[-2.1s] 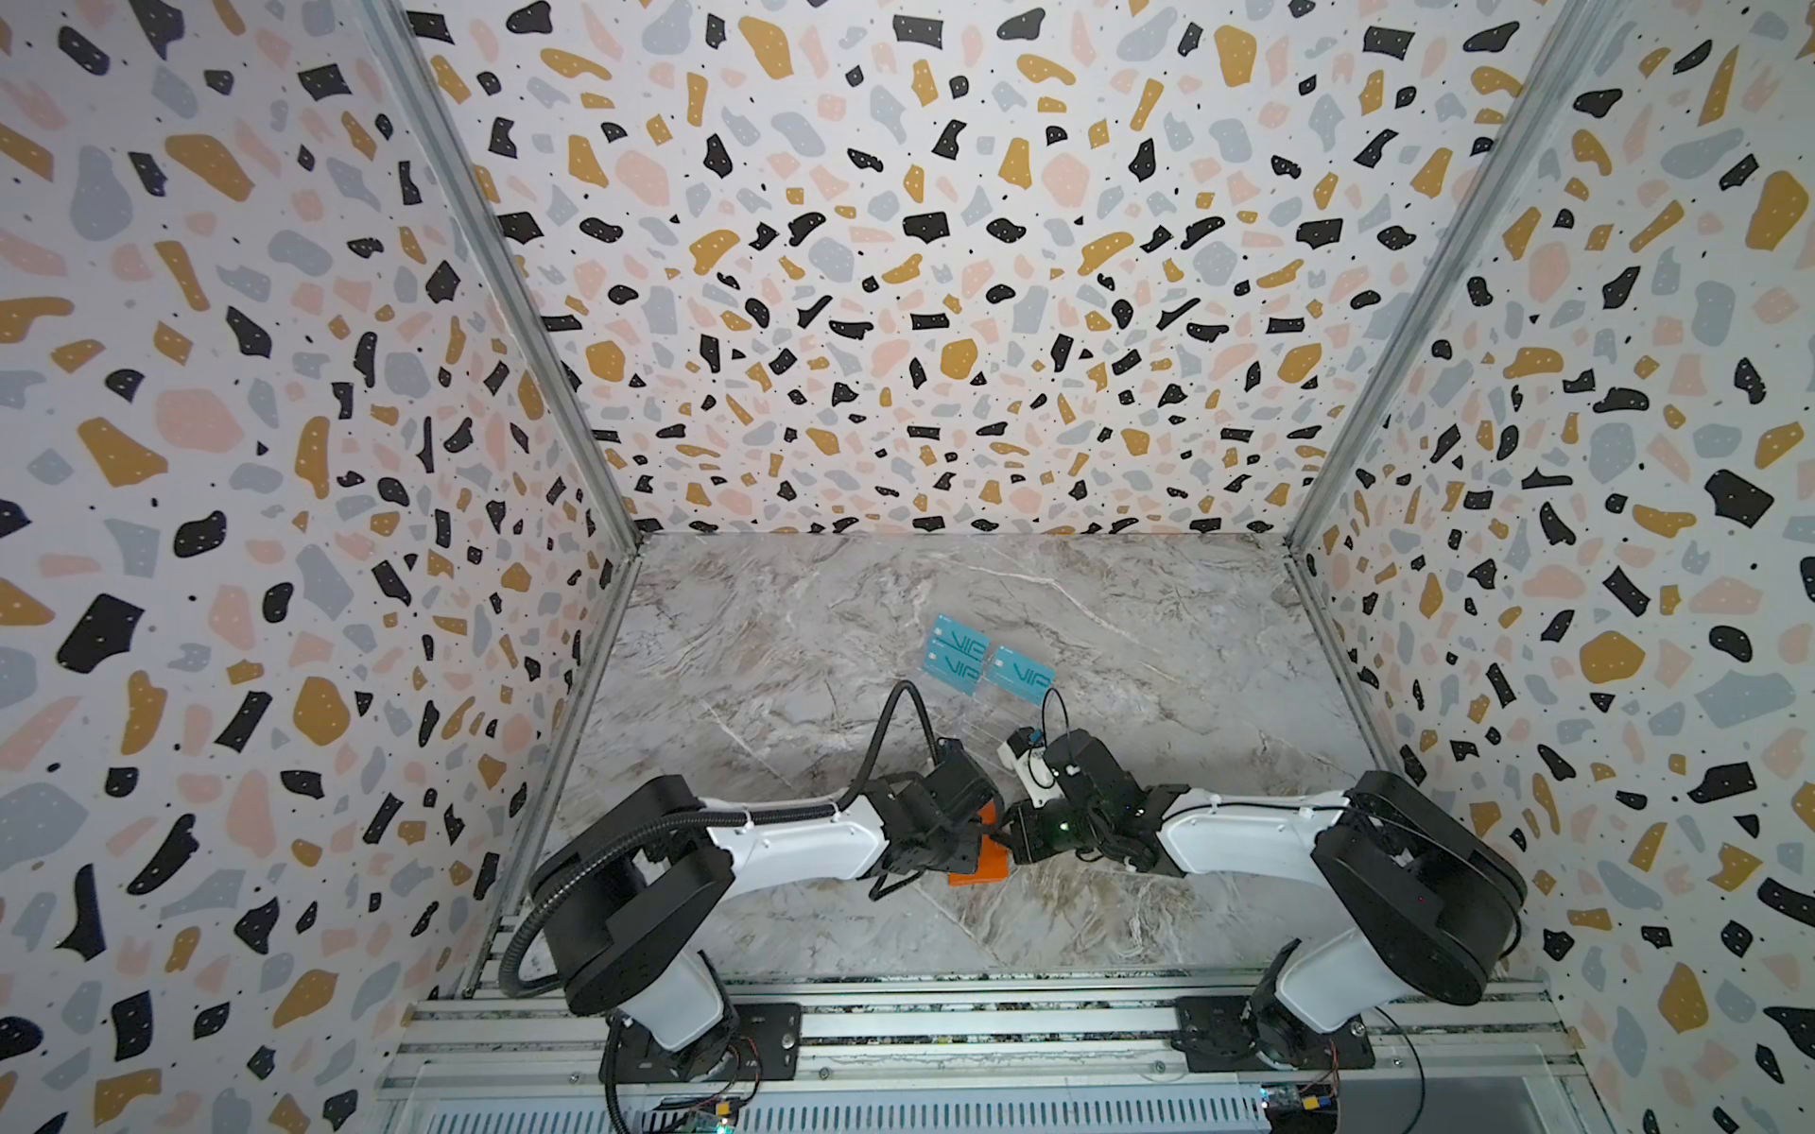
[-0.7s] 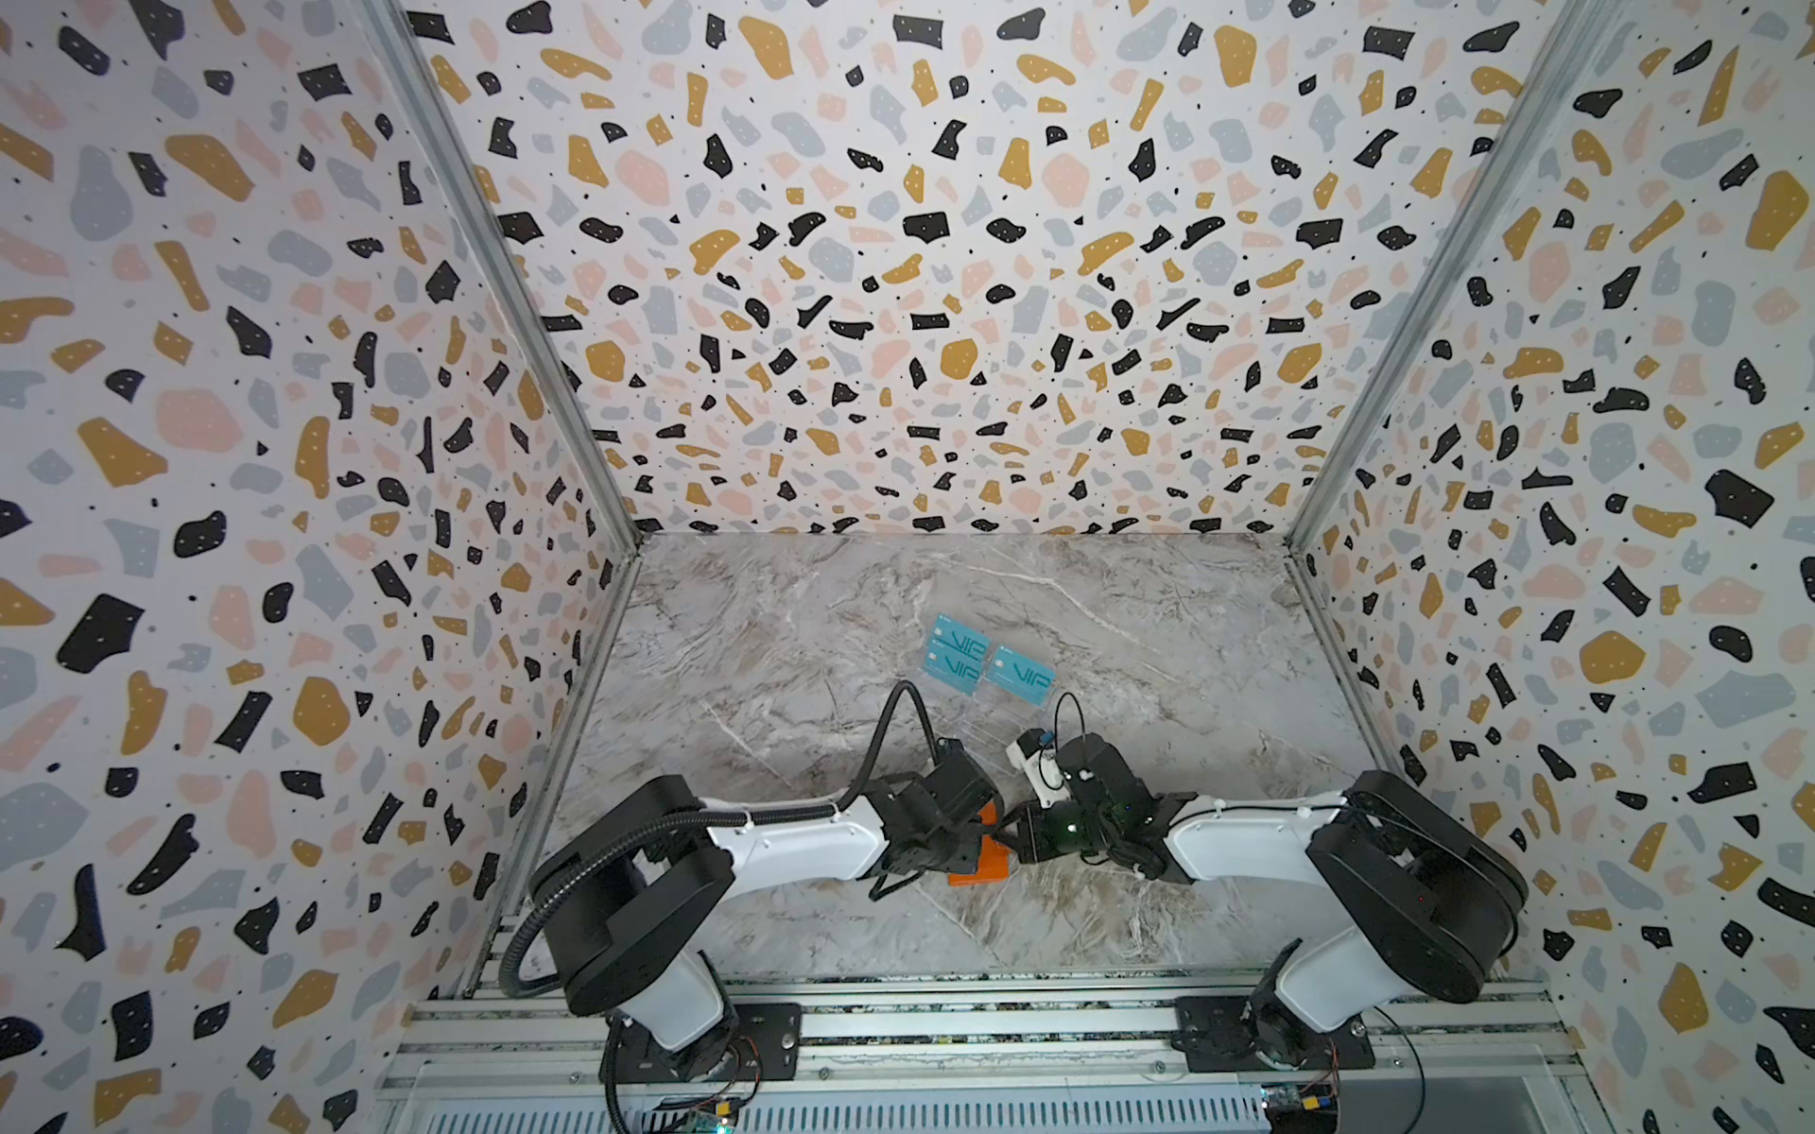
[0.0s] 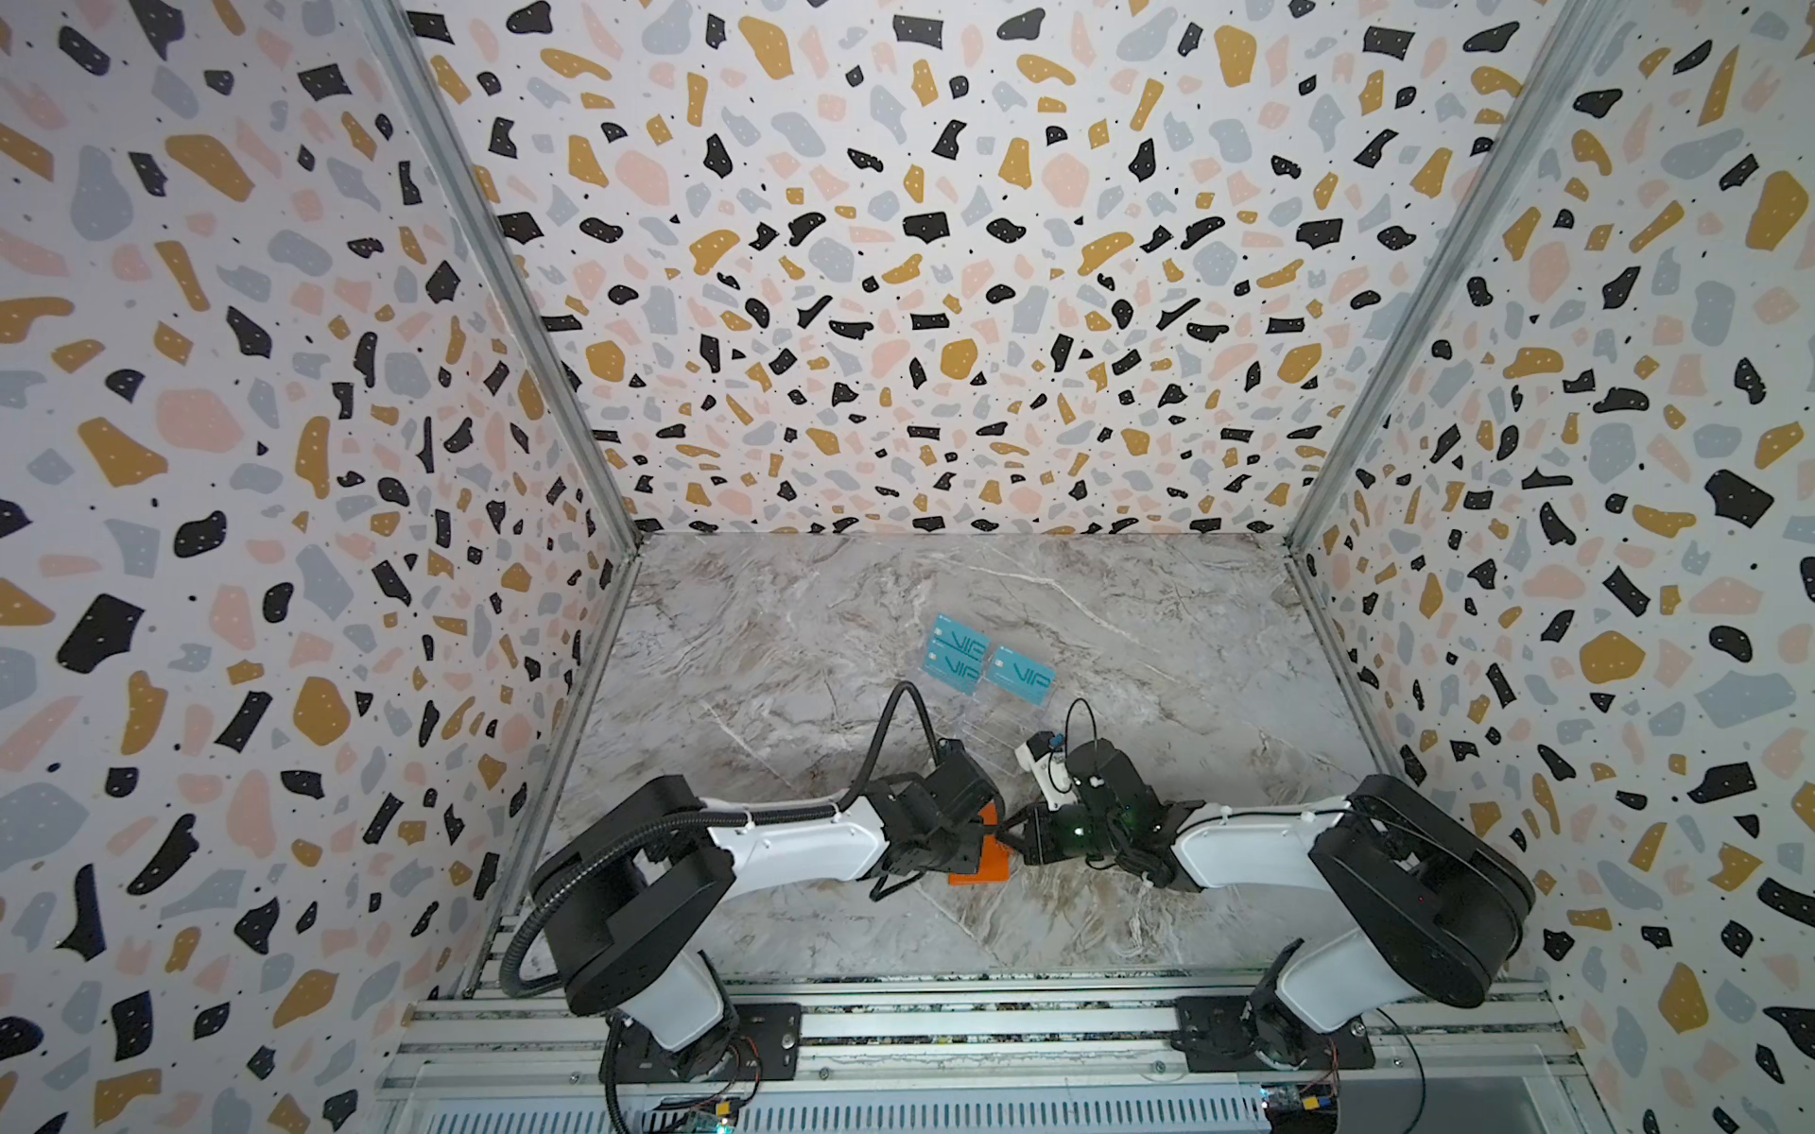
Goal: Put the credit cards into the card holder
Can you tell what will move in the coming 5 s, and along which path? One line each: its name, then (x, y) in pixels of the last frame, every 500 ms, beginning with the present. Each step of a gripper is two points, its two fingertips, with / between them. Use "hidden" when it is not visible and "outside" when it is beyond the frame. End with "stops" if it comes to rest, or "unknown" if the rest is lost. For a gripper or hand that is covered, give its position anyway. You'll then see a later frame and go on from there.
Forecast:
robot's right gripper: (1005, 845)/(1005, 845) (1004, 840)/(1004, 840) (1030, 863)/(1030, 863) (1024, 843)/(1046, 841) (1010, 849)/(1042, 842) (1034, 836)/(1047, 834) (1024, 840)/(1035, 839) (1036, 841)/(1036, 841) (1027, 841)/(1027, 841) (1016, 840)/(1016, 840) (1010, 840)/(1010, 840)

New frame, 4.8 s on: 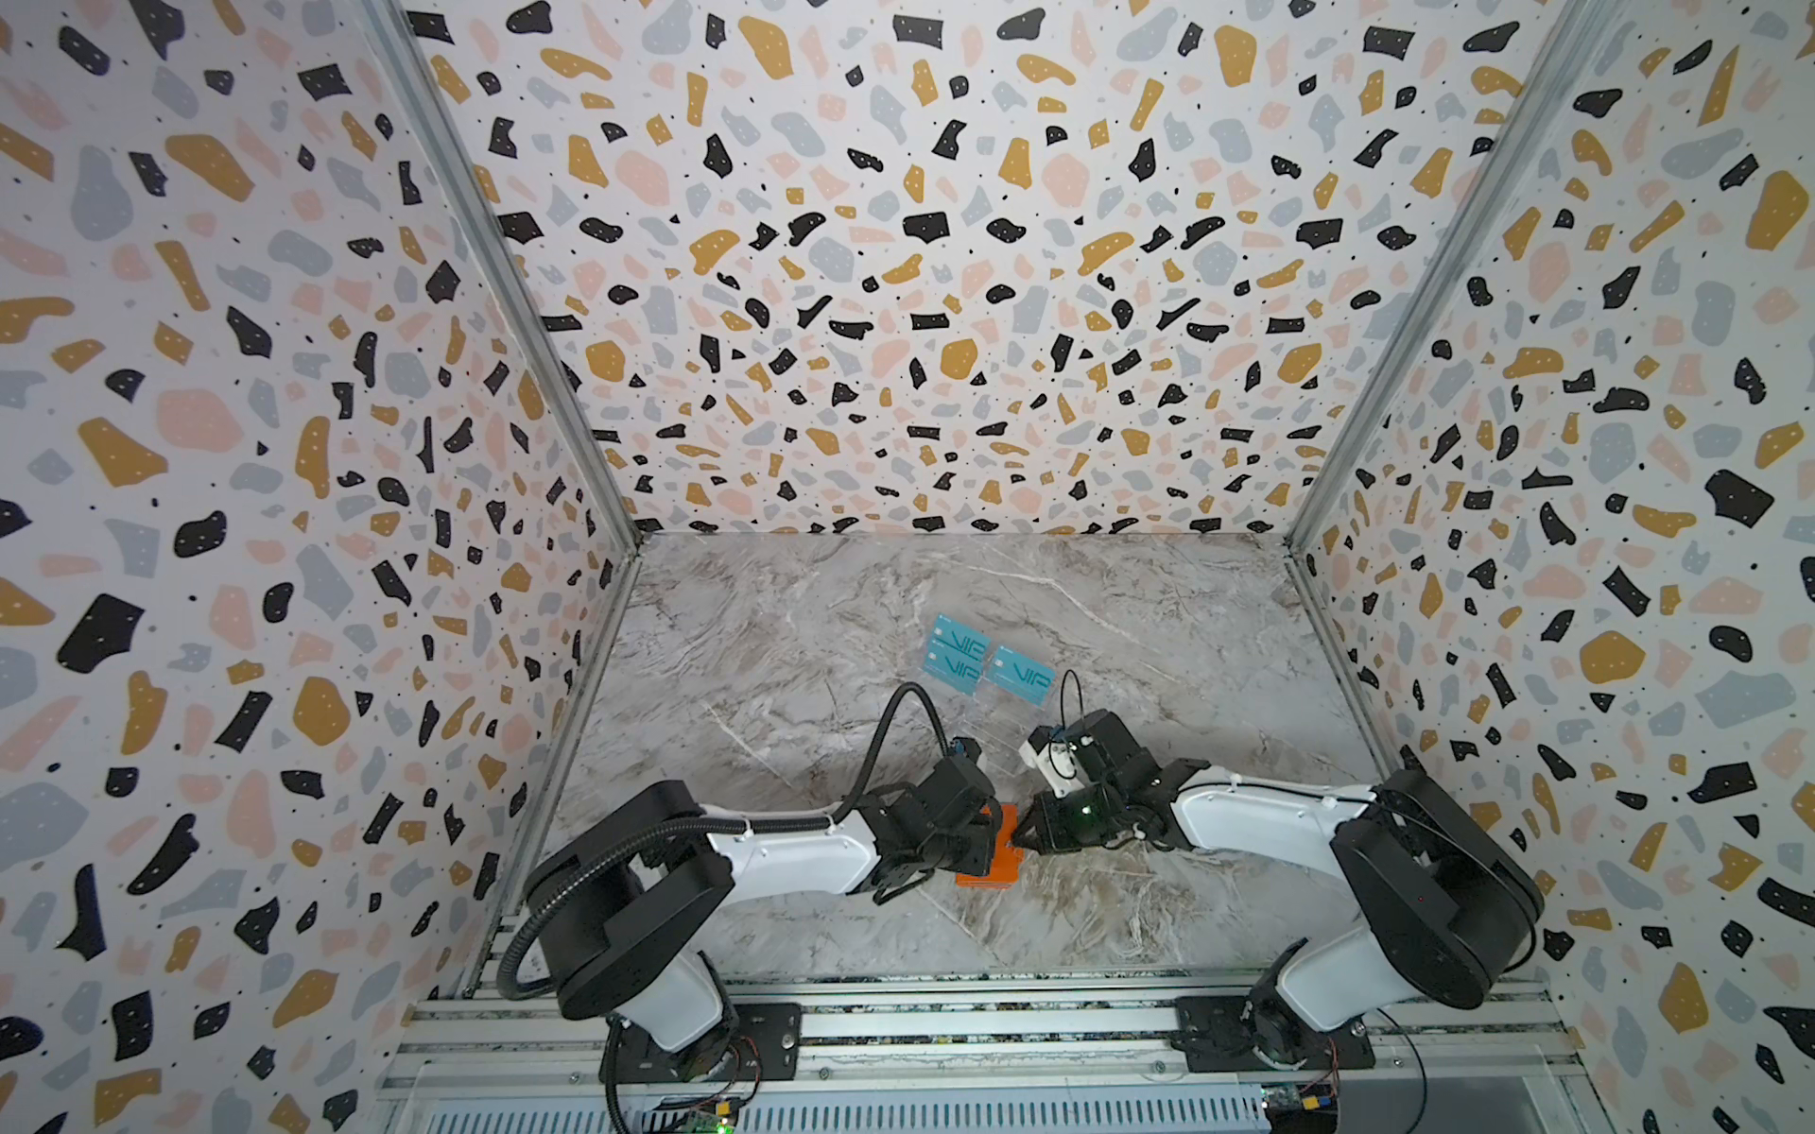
robot's left gripper: (977, 836)/(988, 838) (976, 836)/(988, 838) (975, 835)/(986, 837) (975, 835)/(987, 837) (975, 835)/(986, 837) (974, 835)/(986, 837) (945, 811)/(973, 812) (767, 696)/(839, 675) (669, 754)/(744, 732) (659, 739)/(732, 714) (653, 733)/(726, 705)
robot's right gripper: (1012, 841)/(1012, 841) (1007, 840)/(1007, 840) (1007, 840)/(1007, 840) (1006, 841)/(1006, 841) (1003, 845)/(1003, 845) (999, 843)/(999, 843) (977, 807)/(999, 799) (1044, 677)/(1107, 661) (1170, 699)/(1242, 698) stops

